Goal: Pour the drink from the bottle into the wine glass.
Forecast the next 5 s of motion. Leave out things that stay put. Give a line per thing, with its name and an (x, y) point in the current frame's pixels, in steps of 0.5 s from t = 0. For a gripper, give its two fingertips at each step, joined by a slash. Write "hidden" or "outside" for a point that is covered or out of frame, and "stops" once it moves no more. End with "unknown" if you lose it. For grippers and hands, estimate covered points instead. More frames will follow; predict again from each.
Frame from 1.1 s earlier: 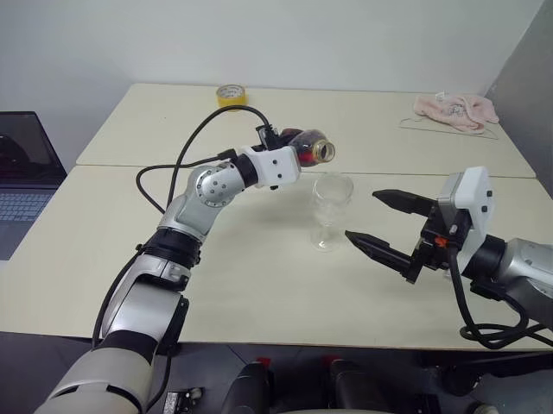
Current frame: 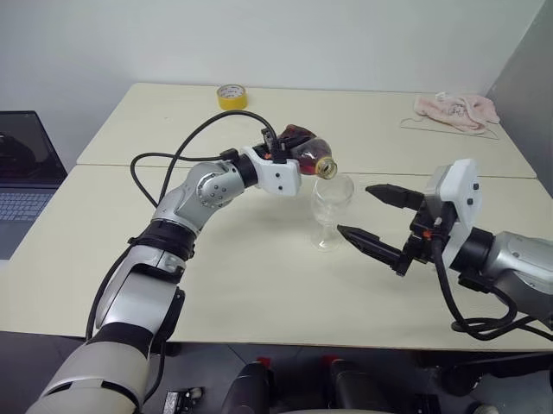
plastic bottle of dark drink: (306, 151) (307, 147) (306, 145) (307, 145) (307, 144) (307, 143) (293, 147) (258, 157) (223, 167) (198, 184) (184, 191)
left gripper: (309, 138)/(302, 159) (312, 133)/(303, 154) (310, 131)/(302, 152) (310, 132)/(301, 153) (309, 131)/(301, 153) (310, 130)/(301, 152) (294, 136)/(290, 155) (252, 150)/(262, 162) (211, 164)/(234, 169) (184, 181)/(209, 183) (170, 187)/(195, 188)
right gripper: (337, 226)/(365, 188) (342, 230)/(370, 195) (343, 231)/(370, 197) (342, 230)/(370, 195) (341, 232)/(369, 196) (341, 234)/(369, 200) (339, 235)/(366, 200) (332, 239)/(358, 200) (325, 243)/(351, 201) (310, 259)/(333, 215) (307, 266)/(328, 223)

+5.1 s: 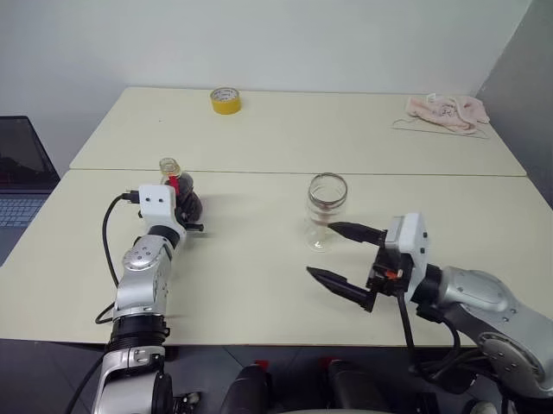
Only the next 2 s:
left gripper: (168, 188)/(193, 189) (161, 189)/(192, 189) (157, 200)/(195, 200) (152, 223)/(195, 222) (153, 237)/(197, 236)
right gripper: (306, 267)/(327, 225) (320, 253)/(343, 215) (326, 257)/(351, 222) (356, 247)/(387, 228) (379, 246)/(416, 238)

